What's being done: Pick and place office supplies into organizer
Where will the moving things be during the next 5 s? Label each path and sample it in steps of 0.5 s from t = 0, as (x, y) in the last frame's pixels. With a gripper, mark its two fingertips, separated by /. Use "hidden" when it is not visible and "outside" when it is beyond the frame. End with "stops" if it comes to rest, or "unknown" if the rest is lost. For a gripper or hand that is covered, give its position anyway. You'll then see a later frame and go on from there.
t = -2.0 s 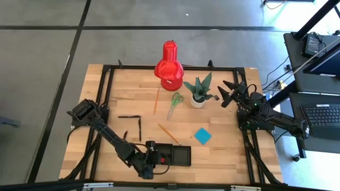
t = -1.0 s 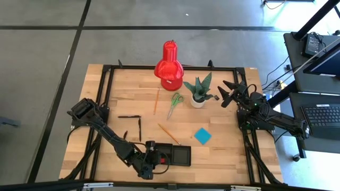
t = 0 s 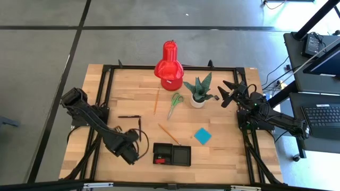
black pen: hidden (123, 143) (123, 143) (123, 143) (123, 143) (123, 143) (123, 143) (122, 142) (126, 139) (141, 131) (158, 132)
robot's left gripper: (126, 142)/(128, 145) (124, 130)/(126, 134) (117, 124)/(119, 127) (117, 127)/(120, 129) (122, 127)/(127, 130) (123, 133)/(128, 135) (124, 135)/(127, 137) (126, 134)/(127, 135) (132, 132)/(133, 133) (148, 123)/(148, 124) (164, 128)/(164, 130)

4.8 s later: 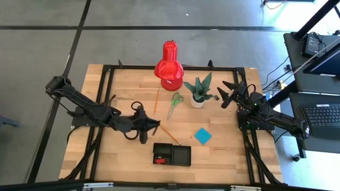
black pen: (157, 128) (159, 137) (162, 146) (162, 149) stops
robot's left gripper: (159, 123)/(159, 124) (168, 138)/(168, 139) (169, 146)/(169, 147) (169, 147)/(169, 148) (169, 145)/(168, 149) (161, 136)/(161, 139) (145, 119)/(147, 121) (145, 115)/(147, 116) (141, 113)/(145, 115) (139, 118)/(143, 120) (137, 121)/(142, 123)

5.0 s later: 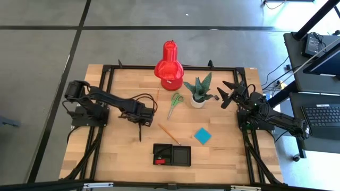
black pen: (140, 129) (140, 129) (136, 129) (139, 127) (154, 125) (166, 137) (165, 141) (164, 145) (164, 149) stops
robot's left gripper: (137, 121)/(142, 123) (138, 122)/(142, 124) (139, 123)/(140, 123) (144, 121)/(145, 122) (162, 117)/(162, 118) (169, 131)/(169, 133) (171, 144)/(170, 145) (171, 146)/(171, 147) (171, 146)/(171, 149) (169, 143)/(168, 147) (143, 118)/(144, 122)

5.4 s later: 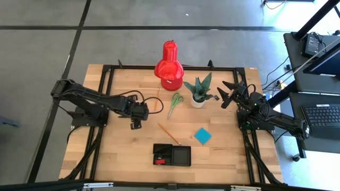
black pen: (130, 117) (130, 117) (130, 117) (130, 117) (130, 117) (129, 118) (134, 122) (145, 130) (156, 138) (164, 144) (165, 148)
robot's left gripper: (139, 110)/(140, 116) (135, 112)/(136, 116) (139, 113)/(139, 117) (138, 115)/(139, 119) (138, 116)/(138, 119) (138, 117)/(138, 118) (140, 119)/(140, 120) (157, 124)/(157, 125) (166, 130)/(165, 131) (169, 140)/(168, 141) (174, 145)/(173, 146)

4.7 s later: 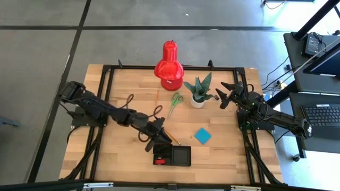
robot's left gripper: (171, 141)/(171, 143) (173, 147)/(173, 149) (172, 145)/(171, 147) (172, 145)/(171, 148) (169, 143)/(168, 146) (169, 127)/(168, 130) (166, 118)/(166, 121) (163, 119)/(163, 122) (160, 114)/(160, 117) (158, 112)/(158, 115) (158, 112)/(158, 115)
robot's right gripper: (216, 89)/(221, 83) (216, 89)/(221, 83) (216, 89)/(221, 83) (216, 89)/(221, 83) (216, 89)/(221, 83) (216, 89)/(221, 83) (216, 88)/(221, 82) (218, 90)/(222, 82) (207, 98)/(210, 88) (198, 125)/(198, 115) (206, 142)/(204, 133)

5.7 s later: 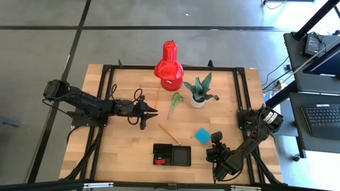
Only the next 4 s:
robot's right gripper: (212, 145)/(211, 137) (211, 142)/(210, 135) (208, 142)/(207, 134) (207, 140)/(206, 134) (207, 139)/(206, 133) (207, 139)/(206, 133) stops

